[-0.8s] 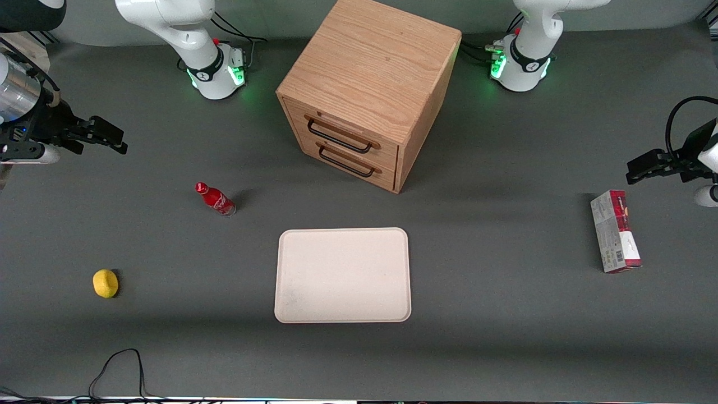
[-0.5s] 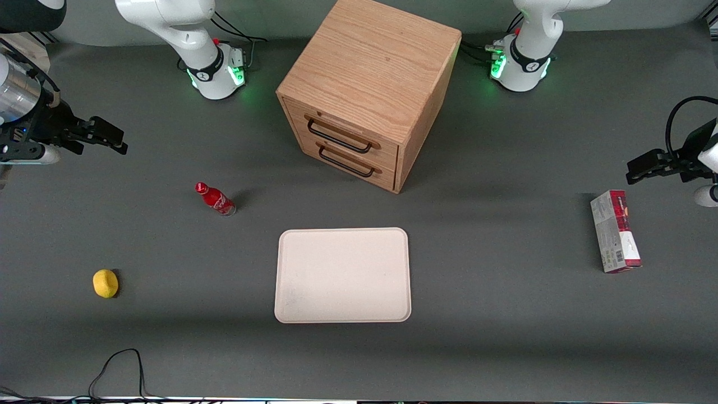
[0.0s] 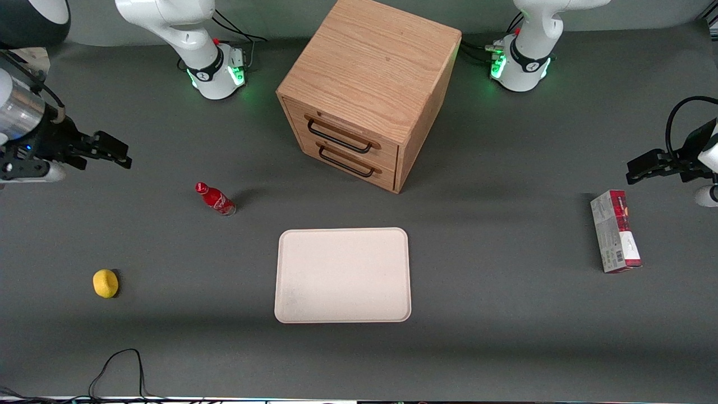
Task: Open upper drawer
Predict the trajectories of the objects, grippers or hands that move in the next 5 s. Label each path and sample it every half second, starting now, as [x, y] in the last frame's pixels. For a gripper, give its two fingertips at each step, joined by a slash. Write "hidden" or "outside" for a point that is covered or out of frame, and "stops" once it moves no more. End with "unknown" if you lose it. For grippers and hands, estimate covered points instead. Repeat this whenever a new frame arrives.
wooden upper drawer with black handle: [366, 91] [366, 91] [366, 91] [366, 91] [366, 91] [366, 91] [366, 91] [366, 91] [366, 91] [356, 108] [338, 140]
gripper: [88, 166]/[129, 165] [151, 198]/[192, 188] [229, 171]/[267, 149] [286, 161]/[311, 128] [308, 155]/[327, 120] [313, 156]/[329, 123] [317, 161]/[332, 128] [322, 167]/[338, 136] [324, 172]/[339, 141] [309, 193]/[325, 162] [286, 223]/[303, 191]

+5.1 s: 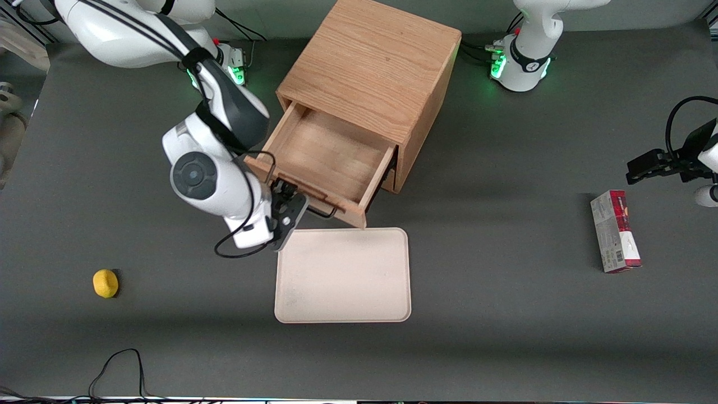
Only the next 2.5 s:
wooden upper drawer with black handle: [333, 148] [317, 176] stops
gripper: [276, 231]/[295, 200] [243, 259]/[266, 228] [205, 282]/[235, 249] [118, 235]/[158, 217] [103, 174]/[145, 169] [93, 143]/[135, 140]

